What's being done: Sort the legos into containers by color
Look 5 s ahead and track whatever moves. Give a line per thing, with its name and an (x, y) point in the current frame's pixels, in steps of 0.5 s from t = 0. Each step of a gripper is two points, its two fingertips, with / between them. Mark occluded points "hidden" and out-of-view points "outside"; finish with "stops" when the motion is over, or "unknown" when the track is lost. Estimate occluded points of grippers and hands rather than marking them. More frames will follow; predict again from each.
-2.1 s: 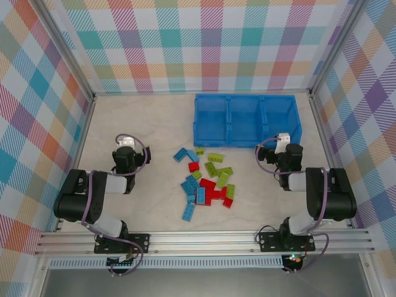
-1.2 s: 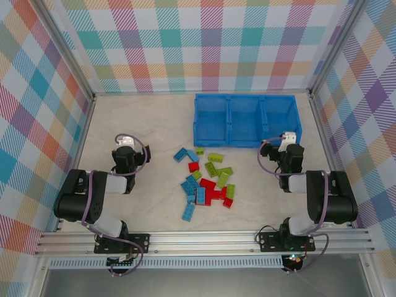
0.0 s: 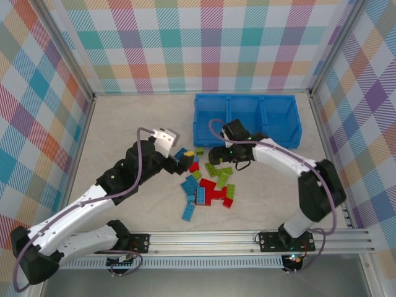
long green brick: (215, 157) (215, 158) hidden hidden hidden hidden (274, 135) stops
robot's left gripper: (169, 138)/(191, 151) (168, 176)/(176, 201) (166, 180)/(173, 205) (160, 167)/(173, 191) (160, 166)/(174, 189) (159, 161)/(176, 180) (159, 147)/(180, 152) (170, 153)/(184, 157) (177, 155)/(183, 156) (199, 128)/(205, 131) (212, 126)/(218, 128)
robot's right gripper: (213, 159)/(233, 157) (206, 153)/(227, 155) (213, 156)/(224, 158) (265, 113)/(278, 119) (275, 123)/(286, 130) (271, 113)/(285, 124) (212, 152)/(227, 149) (206, 174)/(222, 169) (205, 169)/(222, 164) (214, 164)/(233, 159) (220, 165)/(240, 160)

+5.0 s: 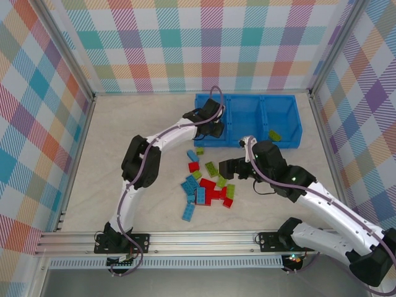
small red brick: (194, 166) (194, 166) (194, 167) (194, 168) hidden hidden hidden hidden hidden (247, 126) (247, 126)
robot's left gripper: (212, 126)/(218, 128) (206, 120)/(219, 124) (163, 120)/(181, 128) (158, 169)/(167, 192) (161, 168)/(169, 193) (163, 168)/(170, 194) (164, 165)/(173, 191) (166, 167)/(175, 192) (170, 169)/(178, 194) (174, 172)/(180, 197) (174, 172)/(180, 197)
robot's right gripper: (220, 165)/(240, 160) (221, 165)/(241, 161) (205, 165)/(223, 162) (187, 165)/(203, 160) (188, 167)/(198, 164) (196, 163)/(204, 161) (239, 116)/(247, 116) (242, 119)/(253, 120) (232, 119)/(245, 119) (206, 170)/(218, 166) (208, 170)/(216, 166)

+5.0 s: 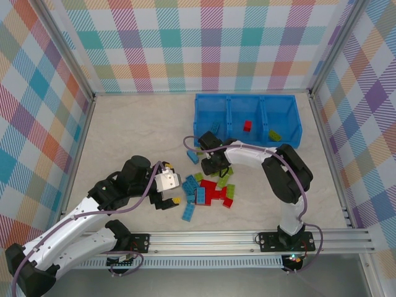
long green brick: (211, 169) hidden hidden hidden hidden hidden hidden (283, 124) stops
long blue brick: (192, 157) (192, 157) (192, 157) (192, 157) (192, 157) (191, 158) (190, 160) (189, 161) hidden hidden (208, 118)
robot's left gripper: (174, 172)/(180, 197) (174, 171)/(180, 197) (169, 159)/(182, 182) (166, 158)/(180, 180) (151, 138)/(174, 144) (173, 157)/(189, 150) (186, 158)/(195, 153) (184, 162)/(188, 160) (206, 132)/(210, 132) (210, 113)/(217, 113) (199, 116)/(209, 116)
robot's right gripper: (208, 170)/(216, 166) (214, 156)/(220, 154) (273, 118)/(279, 120) (275, 118)/(285, 122) (243, 119)/(256, 122) (211, 171)/(228, 167) (212, 170)/(230, 166) (212, 170)/(231, 166) (216, 163)/(234, 160) (223, 163)/(243, 160) (223, 166)/(242, 163)

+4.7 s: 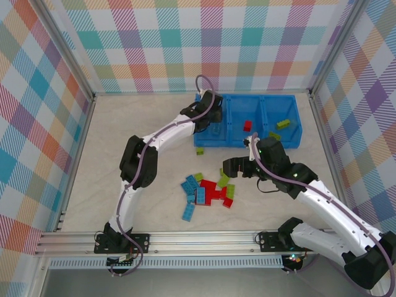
small green brick: (200, 151) (200, 151) hidden hidden hidden hidden hidden hidden hidden (278, 127) (278, 127)
robot's left gripper: (207, 112)/(217, 112) (189, 115)/(200, 117) (158, 154)/(170, 166) (158, 157)/(173, 179) (163, 162)/(175, 186) (169, 172)/(175, 199) (160, 163)/(171, 189) (157, 158)/(171, 182) (157, 149)/(178, 164) (172, 158)/(185, 181) (170, 162)/(182, 185)
robot's right gripper: (224, 165)/(244, 162) (216, 168)/(235, 166) (196, 164)/(212, 161) (193, 153)/(206, 151) (196, 151)/(202, 150) (206, 147)/(212, 146) (276, 116)/(281, 119) (278, 116)/(287, 123) (231, 139)/(242, 141) (223, 191)/(233, 190) (219, 190)/(228, 190)

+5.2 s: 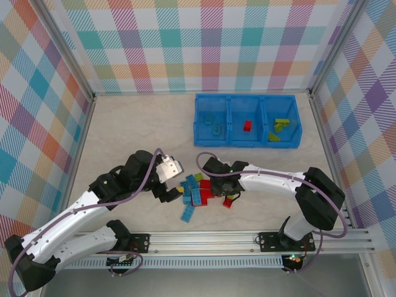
small red brick: (219, 192) hidden hidden hidden (237, 137) stops
robot's left gripper: (170, 164)/(181, 187) (170, 164)/(181, 187) (172, 169)/(181, 193) (171, 168)/(180, 192) (161, 158)/(178, 174) (181, 177)/(198, 178) (190, 193)/(201, 193) (190, 194)/(199, 194) (191, 177)/(198, 177) (208, 117)/(214, 116) (209, 114)/(219, 113)
robot's right gripper: (216, 190)/(224, 189) (215, 191)/(221, 190) (227, 159)/(231, 159) (243, 120)/(250, 121) (239, 128)/(252, 131) (234, 173)/(248, 173) (234, 174)/(249, 175) (234, 179)/(249, 179) (230, 182)/(244, 181) (229, 171)/(242, 171) (231, 172)/(245, 172)

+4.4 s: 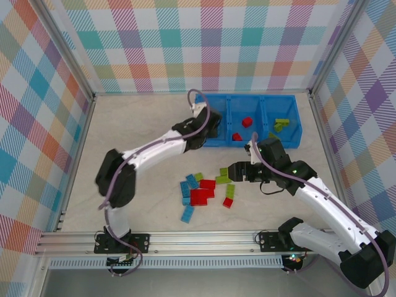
long green brick: (227, 171) (227, 171) (227, 171) (227, 171) hidden hidden hidden hidden (276, 130) stops
robot's left gripper: (202, 126)/(209, 125) (209, 112)/(219, 111) (205, 122)/(214, 124) (175, 160)/(187, 176) (178, 171)/(184, 197) (176, 169)/(182, 196) (173, 165)/(181, 191) (175, 167)/(182, 194) (178, 171)/(182, 198) (180, 176)/(183, 203) (182, 182)/(182, 208)
robot's right gripper: (229, 172)/(242, 172) (230, 172)/(244, 172) (227, 180)/(245, 180) (217, 171)/(237, 170) (223, 172)/(236, 171) (254, 132)/(268, 135) (278, 114)/(291, 122) (268, 120)/(285, 129) (226, 189)/(244, 190) (220, 202)/(234, 204) (227, 198)/(233, 199)

